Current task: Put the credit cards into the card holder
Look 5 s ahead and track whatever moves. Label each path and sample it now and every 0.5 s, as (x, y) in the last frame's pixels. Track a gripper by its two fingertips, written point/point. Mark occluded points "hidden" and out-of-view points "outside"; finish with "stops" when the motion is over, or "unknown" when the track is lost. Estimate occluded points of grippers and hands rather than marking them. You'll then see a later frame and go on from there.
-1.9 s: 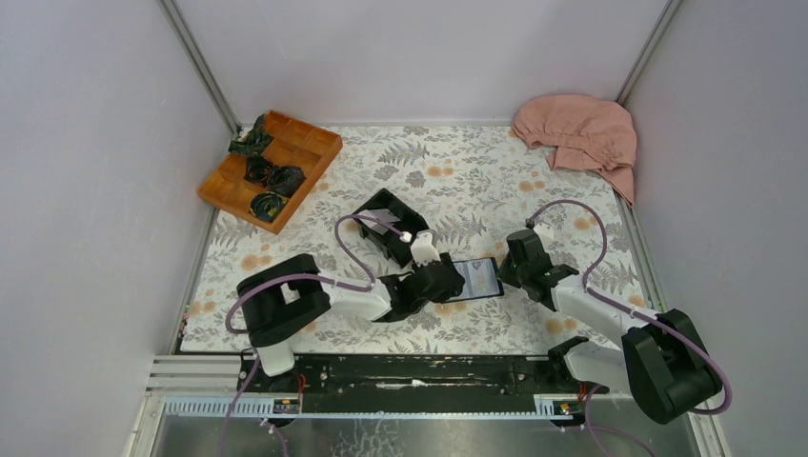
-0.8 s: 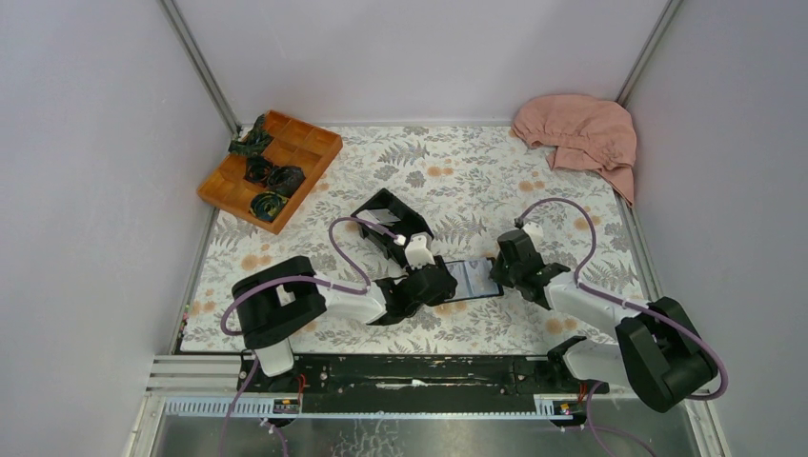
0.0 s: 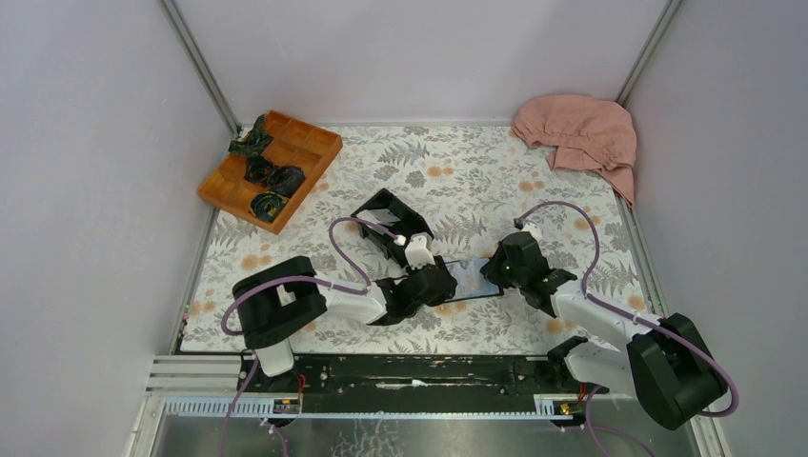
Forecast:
robot's right gripper: (481, 269)/(481, 269) (477, 270)/(477, 270) (493, 272)/(493, 272) (497, 275)/(497, 275) (500, 275)/(500, 275) (499, 275)/(499, 275) (497, 274)/(497, 274) (494, 274)/(494, 274) stops

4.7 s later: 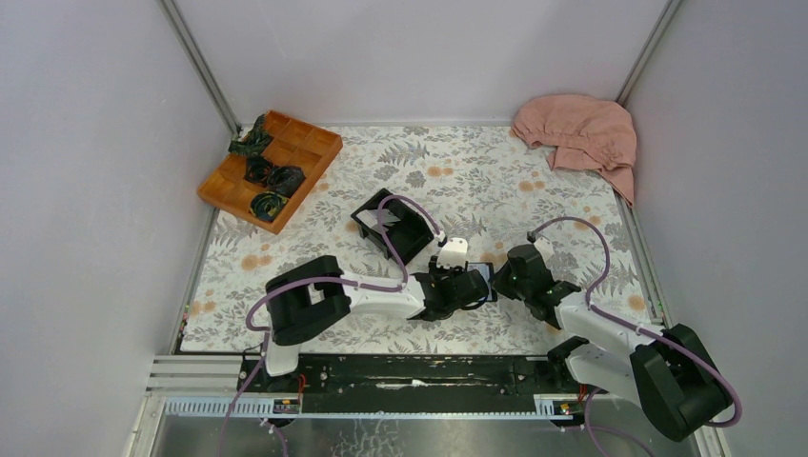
black card holder with blue sleeves: (463, 282) (463, 282) (463, 282) (462, 282) (462, 282) (461, 282) (457, 282) (453, 282) (447, 282) (439, 283) (432, 286)
robot's left gripper: (441, 280)/(453, 281) (441, 280)/(453, 281) (441, 280)/(453, 282) (441, 280)/(453, 282) (440, 280)/(452, 282) (440, 280)/(452, 282) (439, 281)/(451, 282) (428, 285)/(441, 286) (418, 289)/(432, 289) (414, 290)/(428, 290) (404, 297)/(419, 297)
robot's right gripper: (491, 279)/(491, 279) (490, 279)/(491, 280) (486, 277)/(490, 279) (484, 279)/(488, 281) (481, 281)/(485, 282) (475, 278)/(479, 279) (469, 277)/(473, 278) (457, 274)/(461, 275) (449, 282)/(453, 282) (436, 286)/(440, 285) (428, 287)/(432, 286)

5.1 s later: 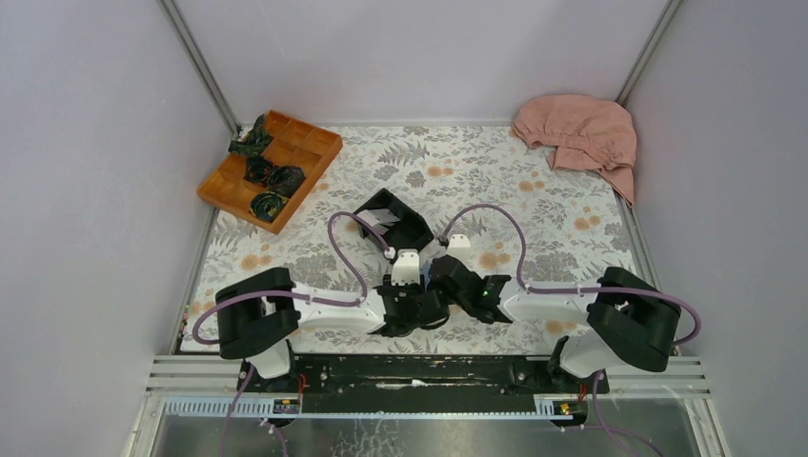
robot's left gripper: (399, 300)/(415, 300) (387, 306)/(404, 306) (404, 299)/(421, 300) (405, 302)/(420, 303) (397, 300)/(413, 300) (373, 276)/(393, 270) (340, 259)/(358, 249) stops
robot's right gripper: (428, 288)/(432, 288) (426, 294)/(430, 294) (438, 292)/(442, 292) (447, 289)/(451, 288) (455, 283)/(464, 283) (431, 244)/(446, 242) (385, 218)/(407, 209) (389, 227)/(407, 214) (389, 225)/(406, 211) (396, 222)/(408, 211) (402, 217)/(411, 207)

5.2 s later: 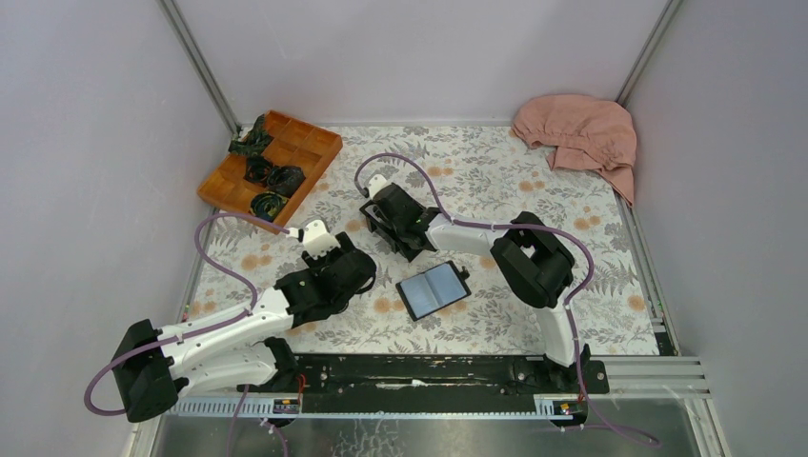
robot's right gripper: (402, 216)/(411, 207) (398, 216)/(406, 207) (397, 214)/(405, 205) (395, 217)/(403, 207) (388, 207)/(403, 193) (385, 188)/(403, 179) (378, 206)/(395, 200) (375, 211)/(394, 207) (371, 210)/(390, 209) (368, 212)/(381, 213) (367, 212)/(377, 213)

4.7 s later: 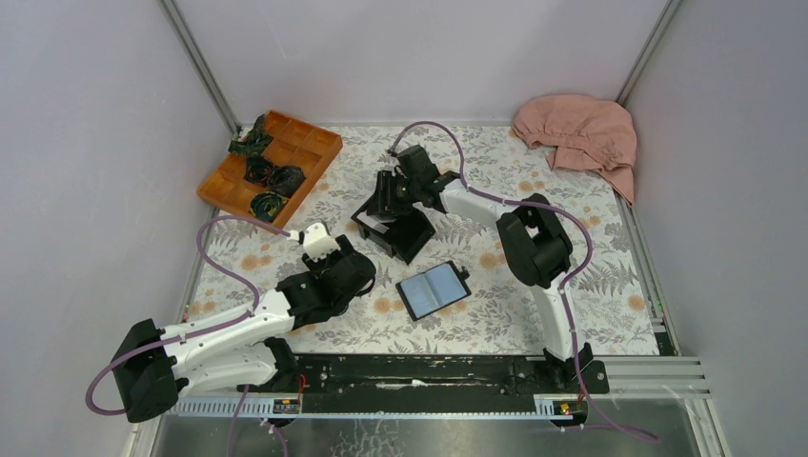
robot's left gripper: (338, 261)/(356, 252) (337, 260)/(355, 252) (337, 260)/(355, 251) (336, 259)/(354, 250) (336, 260)/(355, 251) (336, 259)/(354, 250) (339, 260)/(358, 251) (340, 261)/(357, 252) (339, 258)/(355, 249) (339, 247)/(355, 238) (339, 238)/(355, 229)

